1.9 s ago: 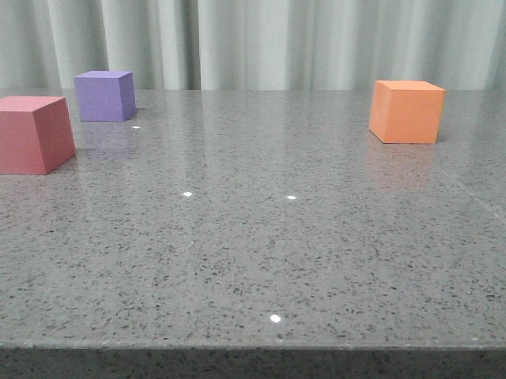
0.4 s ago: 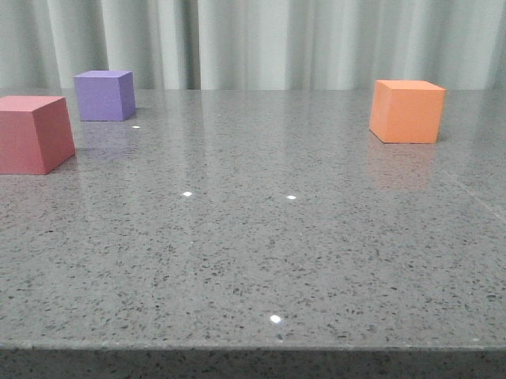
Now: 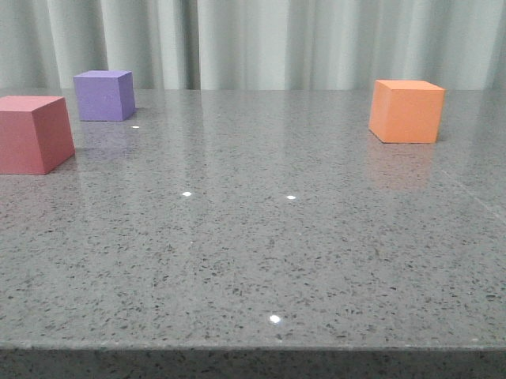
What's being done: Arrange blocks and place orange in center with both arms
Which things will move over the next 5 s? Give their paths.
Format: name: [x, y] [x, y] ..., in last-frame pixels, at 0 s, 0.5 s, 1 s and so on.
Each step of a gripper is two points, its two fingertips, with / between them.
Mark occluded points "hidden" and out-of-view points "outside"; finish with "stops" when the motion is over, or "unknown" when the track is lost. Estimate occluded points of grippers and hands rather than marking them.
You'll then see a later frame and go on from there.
orange cube: [406, 111] [406, 111] [406, 111] [406, 111] [406, 111] [395, 105] [288, 76] [229, 101] [227, 106] [225, 111] [225, 112]
right gripper: outside outside [457, 28]/[504, 24] [425, 60]/[479, 55] [393, 91]/[451, 87] [368, 96]/[430, 94] [257, 67]/[316, 72] [199, 93]/[255, 99] [206, 61]/[272, 68] [214, 29]/[288, 37] outside

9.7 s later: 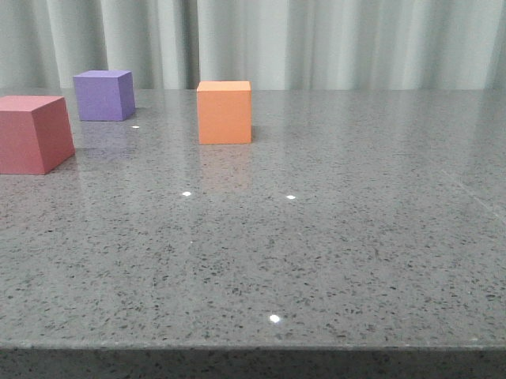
orange cube: [225, 112] [225, 112] [225, 112] [225, 112] [225, 112] [221, 98] [213, 61] [132, 15] [65, 28] [58, 62] [71, 94]
left gripper: outside outside outside [162, 27]/[246, 21] [182, 75]/[261, 74] [187, 86]/[259, 88] [183, 53]/[244, 60] [100, 8]/[162, 15] [31, 20]/[94, 30] [25, 54]/[86, 64] [40, 87]/[97, 98]

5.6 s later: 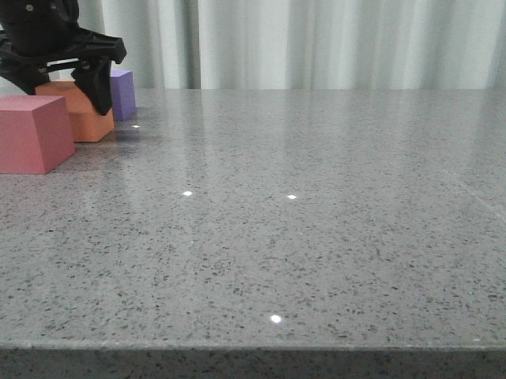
left gripper: [44, 103]/[104, 114] [36, 64]/[111, 65] outside outside outside outside outside outside outside outside outside

